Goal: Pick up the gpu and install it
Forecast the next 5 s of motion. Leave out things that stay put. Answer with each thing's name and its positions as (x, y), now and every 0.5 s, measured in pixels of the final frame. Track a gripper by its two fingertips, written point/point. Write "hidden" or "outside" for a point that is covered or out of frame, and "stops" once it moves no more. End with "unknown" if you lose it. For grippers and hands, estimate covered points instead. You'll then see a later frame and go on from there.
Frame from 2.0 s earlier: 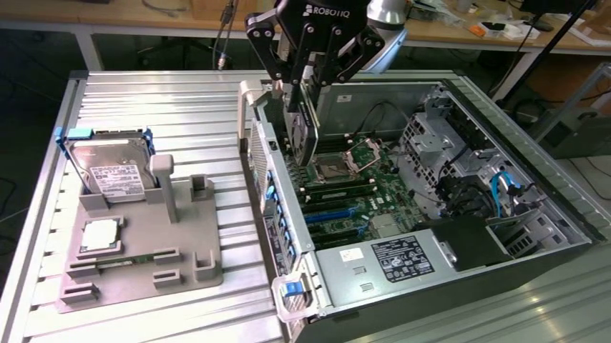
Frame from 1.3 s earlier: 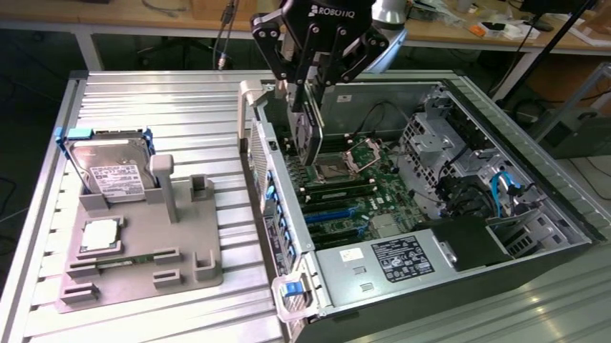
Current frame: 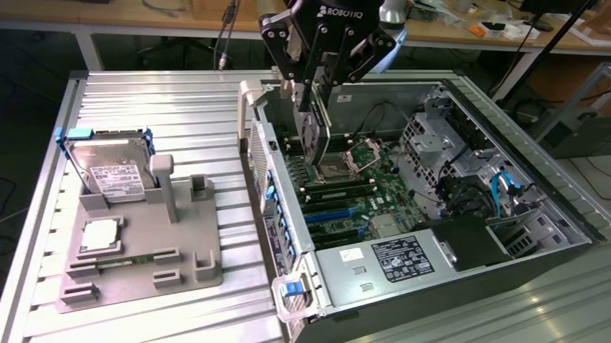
graphics card: (309, 117) (315, 117) (322, 116) (328, 115) (337, 115) (345, 114) (353, 113) (358, 112) (363, 112) (368, 111) (372, 111)
gripper: (318, 106)/(303, 106) (322, 106)/(308, 106) (330, 106)/(317, 105) (338, 105)/(324, 105) (345, 105)/(331, 105) (352, 105)/(339, 105) (358, 105)/(345, 104) (364, 104)/(351, 104) (369, 104)/(356, 104) (374, 104)/(361, 104) (379, 104)/(367, 104)

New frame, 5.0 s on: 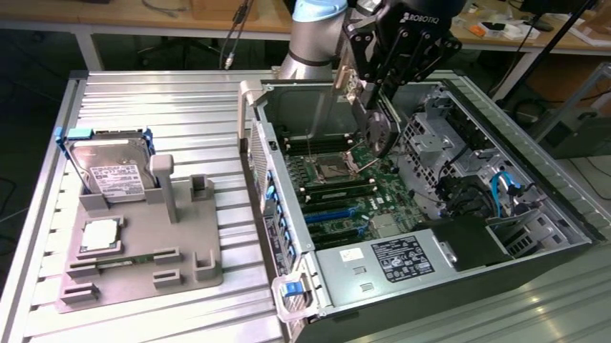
graphics card: (372, 111) (378, 109) (382, 109) stops
gripper: (379, 104)/(367, 104) (387, 103)/(375, 103) (393, 103)/(381, 103) stops

